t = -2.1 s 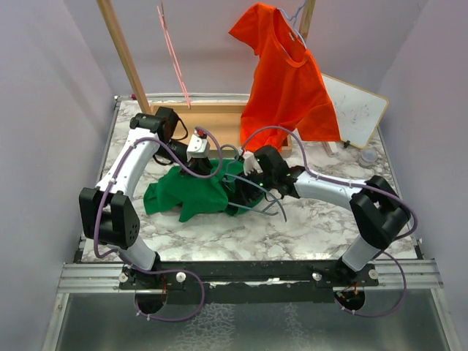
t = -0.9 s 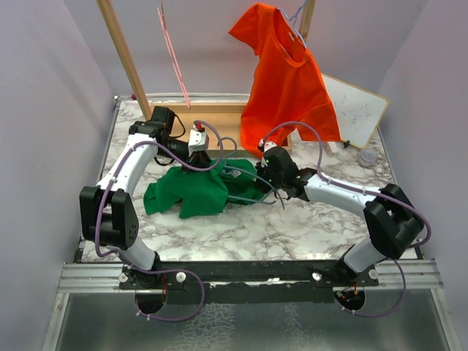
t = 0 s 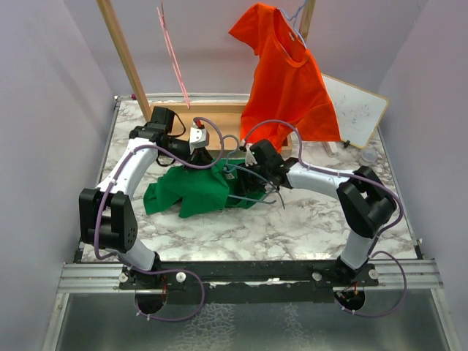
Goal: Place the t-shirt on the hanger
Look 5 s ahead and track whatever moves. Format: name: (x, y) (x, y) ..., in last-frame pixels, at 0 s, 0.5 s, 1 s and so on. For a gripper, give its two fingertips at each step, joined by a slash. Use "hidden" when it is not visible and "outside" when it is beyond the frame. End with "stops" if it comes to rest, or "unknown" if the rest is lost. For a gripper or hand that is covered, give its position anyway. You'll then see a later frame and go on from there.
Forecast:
green t-shirt: (203, 189) (203, 188) (204, 188) (213, 185) (226, 181) (227, 182) (227, 184) (227, 184) (227, 183) stops
grey-blue wire hanger: (232, 178) (230, 176) (226, 168) (235, 164) (252, 158) (261, 167) (265, 174) (267, 175) (266, 174) (266, 174) (268, 180)
orange t-shirt on a hanger: (285, 84) (285, 84) (285, 84) (285, 84) (285, 84) (285, 84) (284, 83) (283, 82) (280, 81) (280, 84) (277, 97)
robot's left gripper: (215, 163)/(215, 165) (216, 162)/(216, 164) (211, 158)/(211, 160) (211, 158)/(212, 160) (207, 144)/(208, 146) (191, 138)/(191, 138) (218, 142)/(223, 150) (227, 151)/(231, 158) (226, 156)/(230, 163) (223, 157)/(228, 164) (221, 152)/(225, 158)
robot's right gripper: (236, 193)/(242, 191) (244, 200)/(245, 200) (262, 194)/(263, 194) (273, 183)/(274, 183) (282, 179)/(282, 179) (282, 182)/(283, 182) (284, 190)/(296, 189) (286, 168)/(298, 167) (280, 167)/(289, 163) (283, 172)/(283, 171) (276, 186)/(277, 185)

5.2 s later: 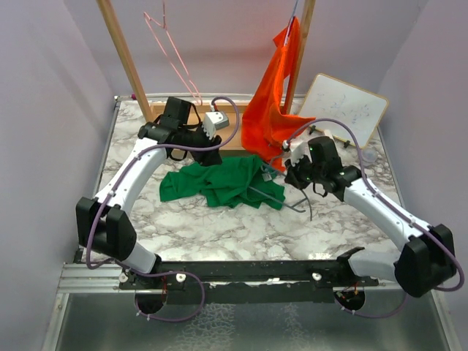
grey-blue wire hanger: (268, 182) (271, 180) (269, 181) (268, 181) (269, 181) (270, 181) (267, 183) (259, 179) (254, 177) stops
orange t-shirt on a hanger: (276, 102) (278, 95) (279, 94) (279, 94) (279, 94) (279, 94) (282, 93) stops
robot's left gripper: (218, 154)/(222, 162) (214, 177)/(218, 184) (234, 185)/(240, 191) (243, 180)/(248, 184) (243, 173)/(243, 173) (216, 144)/(216, 145) (213, 142)/(213, 142) (213, 148)/(213, 148) (214, 148)/(214, 148) (214, 154)/(214, 154) (206, 128)/(215, 140)
robot's right gripper: (286, 179)/(287, 178) (295, 179)/(296, 178) (289, 181)/(290, 180) (289, 181)/(290, 180) (290, 181)/(291, 180) (291, 180)/(292, 179) (288, 183)/(289, 182) (277, 172)/(278, 170) (269, 172)/(270, 171) (268, 169)/(269, 168) (271, 174)/(272, 173)

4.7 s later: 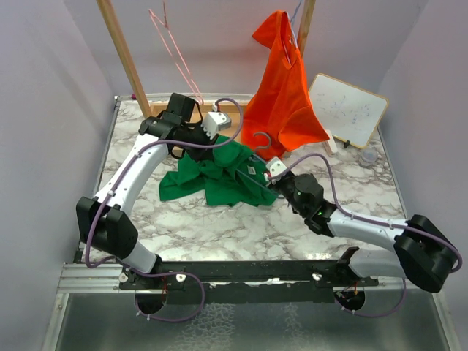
green t-shirt: (221, 174) (222, 177) (224, 179) (226, 181) (227, 181) (225, 183) (224, 184) (223, 186) (221, 188) stops
grey-blue wire hanger: (253, 172) (254, 178) (254, 180) (254, 183) (254, 184) (254, 186) (254, 187) (254, 189) (254, 192) (253, 192) (252, 185)
robot's left gripper: (212, 157)/(212, 157) (214, 126)/(223, 140) (234, 155)/(241, 171) (237, 153)/(244, 170) (241, 161)/(244, 173) (244, 173)/(245, 178) (244, 178)/(244, 183) (251, 180)/(251, 181) (248, 175)/(247, 185) (248, 178)/(245, 189) (247, 161)/(248, 174)
robot's right gripper: (269, 167)/(270, 165) (271, 175)/(272, 174) (271, 178)/(272, 177) (271, 180)/(272, 179) (272, 181)/(273, 180) (273, 183)/(273, 182) (271, 184)/(271, 182) (269, 184)/(270, 183) (268, 185)/(269, 183) (267, 186)/(268, 185) (268, 177)/(269, 175)

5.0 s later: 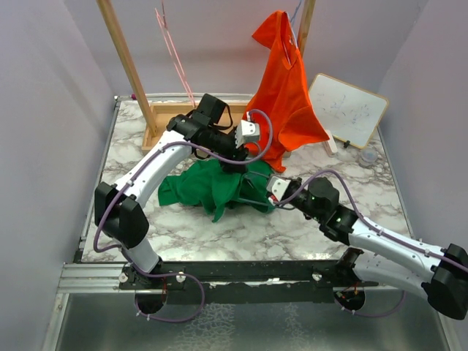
green t-shirt: (218, 187) (219, 187) (219, 187) (219, 187) (218, 185) (218, 179) (215, 177) (212, 174) (210, 173) (210, 173) (212, 181)
grey-blue wire hanger: (252, 185) (250, 180) (249, 180) (249, 180) (246, 176) (237, 156) (231, 149) (226, 143) (225, 140) (225, 139) (220, 151)
robot's left gripper: (247, 159)/(248, 172) (250, 153)/(255, 165) (235, 160)/(238, 171) (242, 167)/(245, 177) (245, 176)/(245, 178) (232, 155)/(233, 157) (221, 148)/(222, 149) (221, 141)/(222, 142) (221, 137)/(222, 139) (222, 137)/(223, 138) (211, 151)/(212, 153)
robot's right gripper: (268, 176)/(269, 174) (269, 174)/(270, 172) (271, 173)/(272, 172) (272, 173)/(273, 172) (272, 174)/(274, 172) (265, 159)/(278, 152) (279, 164)/(288, 162) (255, 175)/(265, 175) (244, 179)/(257, 179) (251, 188)/(252, 188) (281, 184)/(282, 184)

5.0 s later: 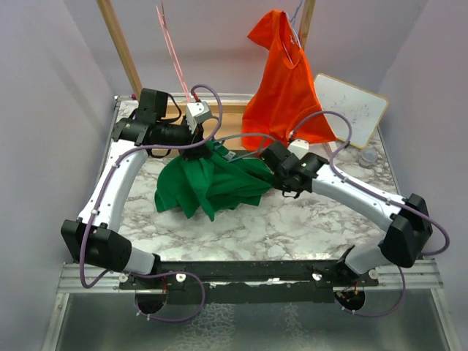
green t-shirt: (212, 181) (213, 187) (214, 188) (216, 189) (219, 187) (219, 185) (219, 187) (219, 189) (219, 189) (222, 190) (227, 192)
grey-blue wire hanger: (220, 151) (221, 162) (222, 167) (223, 172) (225, 168) (226, 165) (230, 166) (231, 170) (231, 174) stops
robot's left gripper: (211, 150)/(212, 152) (210, 165)/(210, 168) (210, 170)/(210, 172) (209, 175)/(210, 177) (210, 172)/(210, 174) (214, 168)/(215, 171) (221, 164)/(221, 166) (223, 169)/(223, 171) (222, 174)/(222, 176) (220, 176)/(220, 178) (223, 173)/(223, 176)
robot's right gripper: (280, 184)/(281, 184) (291, 177)/(292, 178) (296, 175)/(297, 175) (298, 176)/(299, 176) (302, 173)/(302, 173) (292, 156)/(293, 156) (264, 157)/(265, 157) (256, 159)/(257, 159) (249, 167)/(249, 167) (247, 170)/(248, 170) (240, 162)/(241, 161)

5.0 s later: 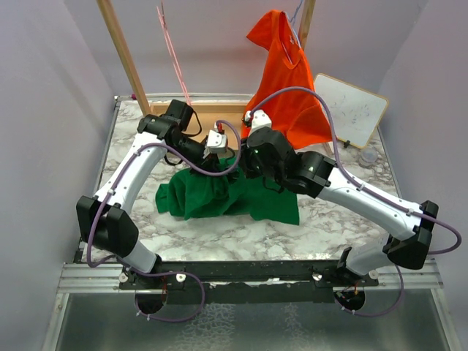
green t-shirt: (227, 192) (227, 189) (229, 190) (229, 192) (229, 194) (233, 191) (234, 190) (234, 189) (234, 190) (236, 191) (238, 195)
grey-blue wire hanger: (232, 175) (232, 172) (232, 174) (232, 175) (234, 175) (243, 169) (244, 167) (244, 166) (245, 168) (248, 172) (247, 177)
robot's left gripper: (223, 173)/(223, 176) (224, 170)/(224, 173) (225, 175)/(224, 178) (227, 177)/(227, 179) (231, 169)/(228, 181) (215, 128)/(225, 153) (199, 138)/(214, 154) (203, 168)/(212, 175) (203, 146)/(203, 147) (195, 151)/(195, 151) (181, 136)/(191, 151)
robot's right gripper: (239, 162)/(240, 162) (238, 172)/(245, 170) (255, 170)/(272, 160) (255, 187)/(270, 172) (259, 188)/(260, 186) (269, 185)/(270, 184) (268, 186)/(269, 185) (268, 186)/(269, 185) (270, 191)/(271, 190) (269, 192)/(270, 191) (274, 196)/(274, 195)

